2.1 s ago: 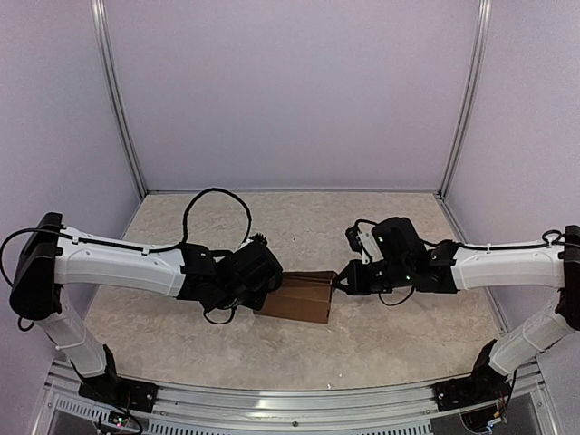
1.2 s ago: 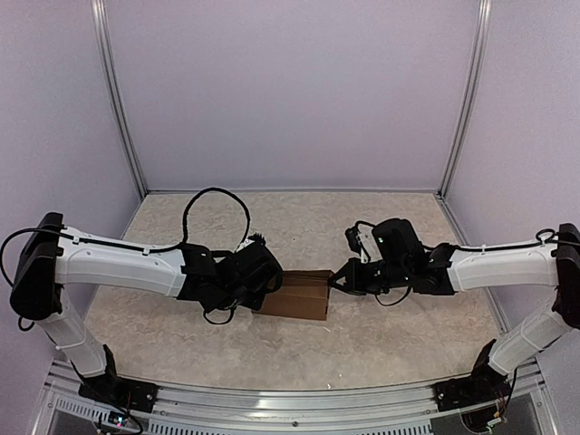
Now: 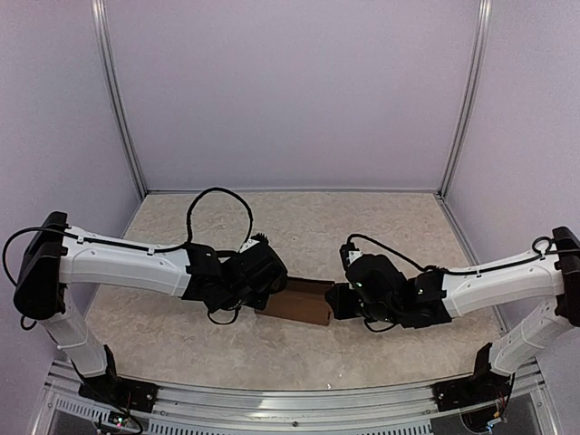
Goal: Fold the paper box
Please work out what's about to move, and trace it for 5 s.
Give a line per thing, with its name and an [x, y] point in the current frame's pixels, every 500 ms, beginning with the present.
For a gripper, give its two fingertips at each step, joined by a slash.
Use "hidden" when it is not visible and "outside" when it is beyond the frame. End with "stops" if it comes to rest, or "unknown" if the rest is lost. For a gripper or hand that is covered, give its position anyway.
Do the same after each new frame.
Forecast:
brown cardboard box: [295, 298] [298, 299] [300, 299] [300, 299] [300, 299] [300, 299] [300, 299] [300, 299] [300, 299] [302, 301] [306, 305]
robot's left gripper: [254, 286]/[255, 286] [258, 288]/[259, 288] [259, 288]/[259, 288] [259, 288]/[259, 288] [259, 288]/[259, 288] [259, 288]/[259, 288] [259, 288]/[259, 288] [259, 288]/[259, 288] [259, 289]/[260, 289] [258, 289]/[263, 291] [251, 300]/[273, 309]
robot's right gripper: [325, 296]/[333, 295] [334, 281]/[346, 280] [340, 284]/[342, 284] [345, 291]/[345, 291] [341, 294]/[341, 294] [338, 294]/[338, 294] [341, 273]/[341, 273] [328, 273]/[328, 273] [329, 279]/[329, 279] [330, 288]/[330, 287] [332, 287]/[332, 287]

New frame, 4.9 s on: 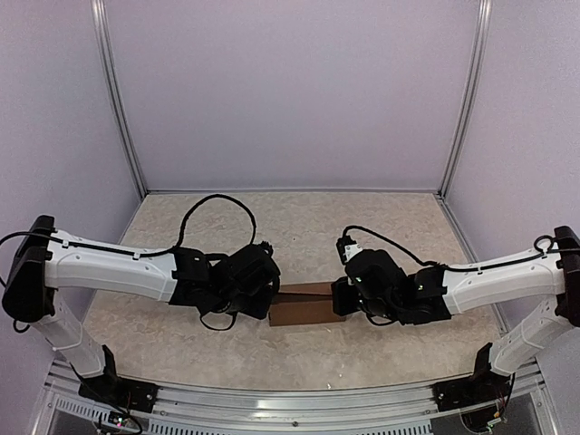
robot's left gripper: [252, 295]/[271, 301] [247, 308]/[272, 319] [254, 282]/[258, 283] [276, 292]/[276, 292] [280, 306]/[280, 306] [272, 309]/[272, 309] [272, 312]/[272, 312] [275, 313]/[275, 313] [274, 312]/[275, 312] [274, 312]/[274, 312] [266, 310]/[267, 310]

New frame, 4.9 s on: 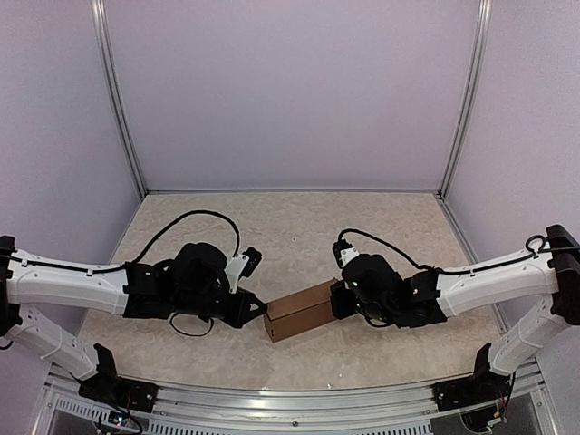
brown cardboard box: [304, 310] [304, 310] [304, 310] [304, 310] [304, 311] [304, 312] [304, 313] [304, 313] [303, 312] [297, 307] [276, 298]
robot's left gripper: [266, 309]/[266, 309] [269, 305]/[269, 306] [271, 314]/[271, 314] [271, 314]/[271, 314] [268, 315]/[268, 315] [268, 314]/[268, 314] [259, 297]/[262, 299] [245, 250]/[245, 250] [260, 262]/[260, 262] [269, 275]/[269, 275] [258, 290]/[258, 290]
robot's right gripper: [332, 289]/[332, 289] [332, 289]/[332, 289] [332, 289]/[332, 289] [332, 288]/[332, 288] [341, 272]/[341, 272] [338, 287]/[338, 287] [341, 278]/[341, 278] [341, 292]/[341, 292] [344, 315]/[344, 315] [326, 304]/[326, 304] [295, 292]/[295, 292]

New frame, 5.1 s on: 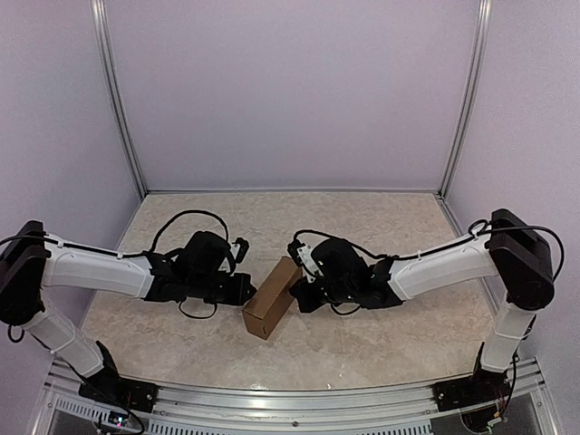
robot's left gripper: [255, 292]/[255, 292] [249, 285]/[249, 285] [250, 288]/[251, 288] [259, 281]/[259, 281] [273, 281]/[273, 281] [268, 279]/[268, 279] [237, 258]/[258, 260] [209, 222]/[245, 223] [173, 189]/[211, 188] [131, 189]/[169, 183] [99, 200]/[138, 195]
robot's right gripper: [291, 291]/[291, 291] [282, 287]/[282, 287] [279, 304]/[279, 304] [276, 303]/[276, 303] [293, 299]/[293, 299] [323, 299]/[323, 299] [330, 275]/[356, 269] [343, 245]/[379, 236] [347, 233]/[384, 219] [399, 198]/[436, 199] [426, 197]/[462, 201]

